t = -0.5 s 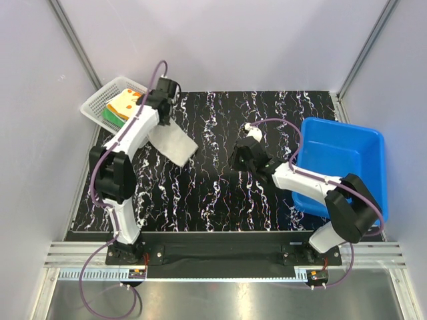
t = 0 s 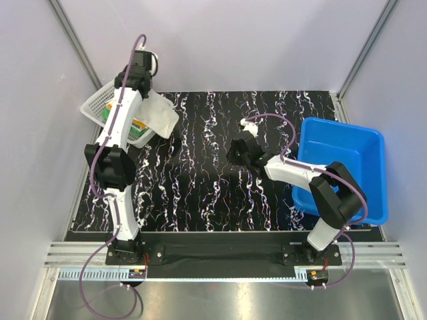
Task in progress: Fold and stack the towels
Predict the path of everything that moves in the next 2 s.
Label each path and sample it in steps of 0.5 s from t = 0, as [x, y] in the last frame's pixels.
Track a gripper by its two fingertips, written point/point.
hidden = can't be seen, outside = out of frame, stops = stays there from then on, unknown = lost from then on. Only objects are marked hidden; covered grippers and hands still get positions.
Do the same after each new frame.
folded light grey towel: [157, 114] [132, 107] [128, 107] hidden [128, 107]
robot's left gripper: [133, 93]/[133, 93] [104, 88]/[119, 90] [130, 87]/[147, 90] [171, 121]/[192, 129] [171, 131]/[190, 141]
robot's right gripper: [228, 155]/[231, 156] [227, 154]/[231, 155] [225, 146]/[239, 148] [244, 131]/[265, 132] [263, 139]/[285, 139]

